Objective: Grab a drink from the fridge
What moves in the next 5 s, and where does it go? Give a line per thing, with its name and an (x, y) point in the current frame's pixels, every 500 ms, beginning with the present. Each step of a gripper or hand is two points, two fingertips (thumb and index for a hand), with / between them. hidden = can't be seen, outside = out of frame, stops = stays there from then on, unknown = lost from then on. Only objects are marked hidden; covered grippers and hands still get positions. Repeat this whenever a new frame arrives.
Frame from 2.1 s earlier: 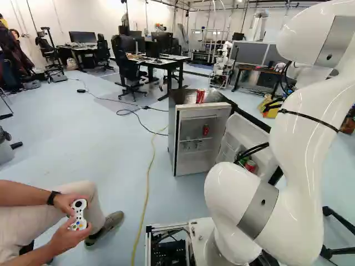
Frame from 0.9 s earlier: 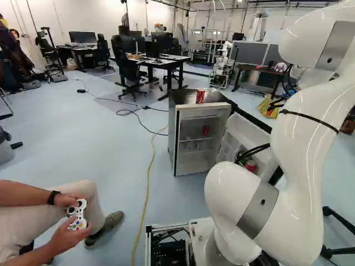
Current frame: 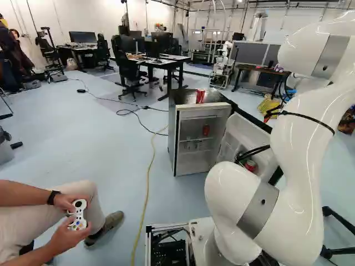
mini fridge door: (250, 157) (250, 157) (250, 157) (247, 158) (239, 159) (231, 160) (224, 160) (219, 159) (215, 158) (213, 157) (212, 157)
robot's right gripper: (264, 123)/(283, 139) (265, 124)/(284, 141) (265, 127)/(285, 143) (264, 129)/(284, 147) (259, 132)/(281, 150) (254, 134)/(275, 152) (246, 134)/(268, 152) (238, 135)/(260, 152) (231, 135)/(254, 152) (226, 136)/(249, 151) (222, 136)/(246, 150)

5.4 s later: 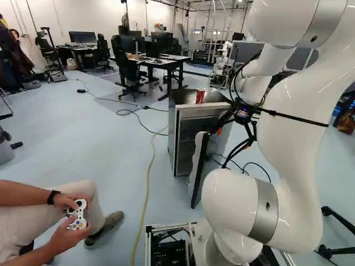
mini fridge door: (211, 156) (209, 155) (208, 154) (207, 152) (206, 150) (205, 148) (205, 147) (204, 145) stops
robot's right gripper: (219, 136)/(243, 149) (215, 135)/(239, 147) (211, 134)/(235, 144) (209, 131)/(231, 140) (206, 127)/(228, 134) (203, 123)/(224, 131) (200, 120)/(221, 127) (198, 118)/(218, 125) (195, 118)/(215, 124) (193, 117)/(212, 123) (190, 116)/(210, 122)

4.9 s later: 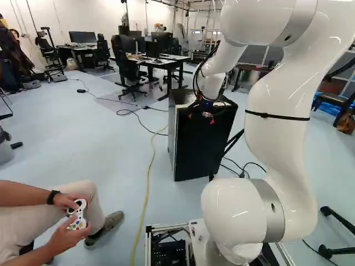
hand on the left: (78, 208)/(89, 204) (78, 208)/(89, 204) (74, 211)/(89, 204) (73, 212)/(88, 204) (71, 213)/(88, 204) (72, 214)/(88, 204) (73, 214)/(88, 204) (74, 211)/(88, 203) stops
robot's right gripper: (191, 117)/(210, 122) (189, 116)/(208, 121) (188, 115)/(207, 120) (188, 118)/(208, 123) (190, 115)/(210, 120) (191, 108)/(211, 112) (191, 100)/(212, 103) (189, 94)/(210, 95) (186, 93)/(207, 94) (186, 96)/(206, 97) (188, 96)/(207, 97)

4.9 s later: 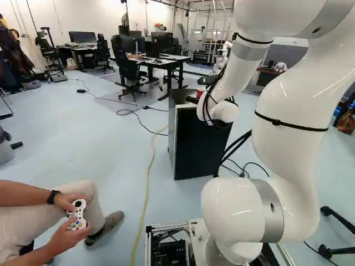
red soda can: (200, 96) (200, 96) (200, 96) (200, 96) (200, 96) (200, 96) (201, 95) (202, 91) (202, 89) (201, 89) (199, 90)
white game controller: (77, 214) (77, 214) (77, 214) (77, 214) (77, 214) (77, 214) (77, 214) (77, 215) (76, 216) (74, 218) (63, 224)
hand on the left: (75, 211)/(88, 203) (78, 209)/(88, 203) (77, 209)/(89, 203) (76, 209)/(89, 203) (76, 209)/(89, 203) (76, 209)/(89, 203) (76, 209)/(89, 203) (76, 209)/(89, 203) (78, 209)/(88, 204) (80, 212)/(86, 206) (69, 217)/(76, 213)
hand on the right: (77, 218)/(90, 222) (77, 218)/(90, 222) (77, 217)/(90, 222) (76, 218)/(90, 222) (75, 223)/(90, 222) (75, 224)/(90, 222) (75, 223)/(90, 223) (77, 223)/(90, 222) (81, 225)/(89, 222) (81, 225)/(88, 227) (67, 231)/(74, 233)
robot's right gripper: (187, 96)/(206, 97) (191, 97)/(209, 100) (190, 98)/(207, 100) (191, 95)/(208, 97) (191, 94)/(208, 96) (192, 94)/(207, 96) (196, 93)/(202, 94) (196, 89)/(203, 89) (196, 87)/(203, 87) (195, 87)/(202, 88) (194, 89)/(201, 89)

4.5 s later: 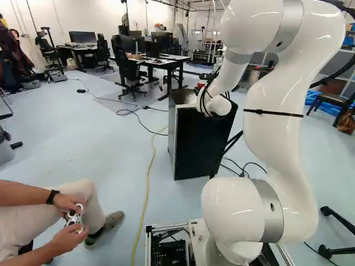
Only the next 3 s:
red soda can: (201, 89) (199, 90) (196, 96) (196, 103) (196, 110) (196, 114) (196, 117)
white game controller: (74, 218) (63, 224) (43, 237) (33, 244) stops
hand on the left: (80, 212)/(86, 206) (69, 217)/(76, 213) (49, 231)/(58, 229) (39, 236)/(49, 236) stops
hand on the right: (81, 225)/(88, 227) (67, 231)/(74, 233) (42, 247)/(52, 247) (29, 254)/(41, 254) stops
robot's right gripper: (195, 87)/(202, 88) (194, 89)/(201, 89) (192, 94)/(199, 94) (190, 102)/(199, 102) (190, 110)/(199, 110) (190, 116)/(199, 115) (190, 116)/(199, 116)

